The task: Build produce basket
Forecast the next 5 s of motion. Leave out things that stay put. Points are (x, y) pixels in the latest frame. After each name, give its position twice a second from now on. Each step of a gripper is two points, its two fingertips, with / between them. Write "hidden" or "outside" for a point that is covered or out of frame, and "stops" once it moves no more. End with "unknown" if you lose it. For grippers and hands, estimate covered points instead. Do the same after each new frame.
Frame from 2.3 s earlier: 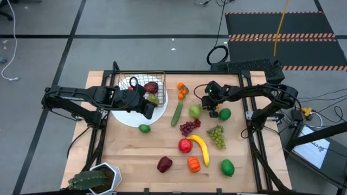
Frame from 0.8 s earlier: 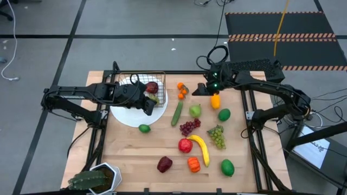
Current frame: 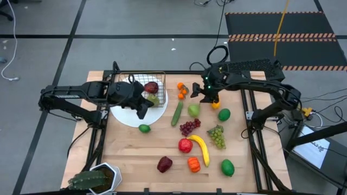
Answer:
green pear: (194, 111) (194, 111) (195, 111) (194, 111) (193, 112) (193, 114) stops
yellow mango: (215, 101) (215, 101) (215, 101) (215, 101) hidden hidden hidden (210, 93) stops
robot's left gripper: (154, 104)/(154, 104) (152, 100)/(153, 101) (151, 98)/(152, 98) (150, 97)/(151, 98) (149, 96)/(150, 97) (149, 94)/(150, 95) (149, 93)/(150, 94) (149, 94)/(150, 94) (149, 94)/(149, 94) (146, 91)/(147, 92) (145, 90)/(146, 90)
robot's right gripper: (190, 98)/(199, 103) (193, 106)/(203, 109) (194, 102)/(204, 107) (194, 104)/(204, 108) (194, 105)/(204, 111) (197, 108)/(206, 115) (194, 107)/(201, 108) (201, 116)/(202, 108) (207, 123)/(207, 115) (202, 121)/(202, 115) (205, 123)/(205, 118)

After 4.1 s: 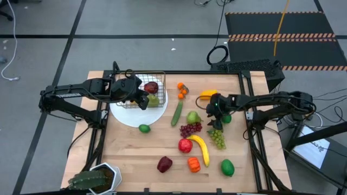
green pear: (193, 118) (193, 117) (194, 116) (194, 115) (193, 115) (194, 115) (193, 115) (193, 115) (193, 115) (192, 114) (191, 109)
robot's right gripper: (207, 124)/(207, 117) (203, 121)/(203, 116) (205, 124)/(205, 119) (202, 127)/(202, 123) (201, 125)/(202, 121) (203, 122)/(203, 117) (202, 118)/(203, 114) (201, 119)/(202, 117) (201, 118)/(201, 118) (200, 117)/(200, 117) (200, 115)/(200, 115)

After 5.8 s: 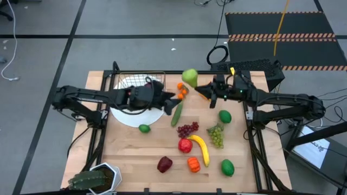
green pear: (190, 77) (195, 69) (197, 65) (192, 67) (195, 67) (195, 68) (188, 64) (177, 58) (172, 58) (174, 63) (175, 66)
robot's left gripper: (175, 94)/(182, 100) (188, 74)/(192, 79) (196, 74)/(198, 79) (195, 72)/(198, 76) (196, 75)/(198, 78) (196, 76)/(198, 79) (192, 72)/(193, 75) (178, 68)/(179, 68) (176, 71)/(175, 68) (177, 76)/(177, 75) (176, 72)/(177, 78)
robot's right gripper: (195, 88)/(195, 88) (198, 80)/(198, 80) (199, 78)/(199, 77) (196, 79)/(196, 79) (196, 80)/(196, 80) (196, 80)/(195, 80) (198, 83)/(196, 79) stops

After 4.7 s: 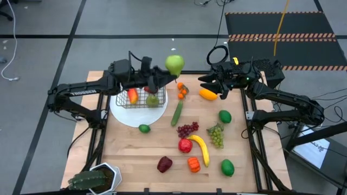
green pear: (175, 64) (175, 69) (173, 74) (162, 75) (150, 81) (146, 86) (144, 91) (142, 95) stops
robot's left gripper: (177, 74)/(177, 77) (176, 71)/(177, 78) (177, 77)/(178, 85) (159, 79)/(161, 85) (140, 86)/(144, 91) (136, 92)/(139, 96) (133, 93)/(137, 98) (128, 96)/(135, 101) (132, 94)/(135, 96) (137, 103)/(137, 104) (143, 115)/(143, 115)
robot's right gripper: (200, 84)/(198, 79) (201, 83)/(198, 79) (199, 82)/(197, 81) (198, 81)/(197, 81) (198, 83)/(197, 82) (199, 88)/(198, 86) (201, 87)/(199, 85) (200, 87)/(199, 84) (195, 93)/(195, 92) (196, 114)/(198, 111) (203, 132)/(206, 130)

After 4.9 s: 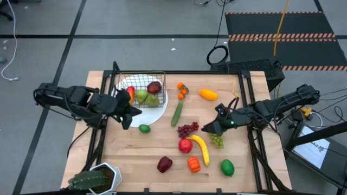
robot's left gripper: (142, 112)/(142, 112) (151, 122)/(151, 122) (159, 127)/(160, 129) (179, 142)/(181, 147) (185, 150)/(187, 155) (182, 149)/(184, 154) (182, 146)/(184, 150) (183, 146)/(185, 150) (180, 155)/(183, 159) stops
robot's right gripper: (202, 130)/(204, 127) (210, 139)/(213, 135) (210, 136)/(210, 129) (206, 138)/(205, 131) (203, 137)/(203, 130) (201, 140)/(200, 132) (194, 142)/(194, 135) (191, 141)/(190, 135) (192, 135)/(190, 130) (190, 135)/(188, 130) (190, 139)/(187, 135)

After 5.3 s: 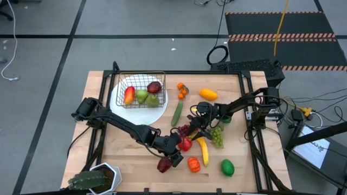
red pomegranate: (185, 144) (185, 144) (185, 144) (185, 145) (184, 145) (184, 145) (183, 140) (186, 129) (189, 118) (191, 109) (197, 90)
robot's left gripper: (180, 154)/(183, 158) (180, 154)/(183, 158) (181, 152)/(183, 156) (181, 152)/(184, 155) (181, 152)/(184, 155) (181, 152)/(184, 155) (181, 151)/(184, 154) (172, 133)/(175, 137) (170, 128)/(173, 132) (173, 114)/(176, 125) (170, 108)/(173, 121)
robot's right gripper: (191, 140)/(187, 136) (190, 139)/(187, 136) (190, 140)/(187, 137) (190, 140)/(188, 137) (189, 140)/(188, 138) (189, 141)/(189, 140) (189, 140)/(189, 140) (193, 128)/(193, 128) (200, 119)/(200, 119) (202, 115)/(202, 115) (206, 92)/(205, 92)

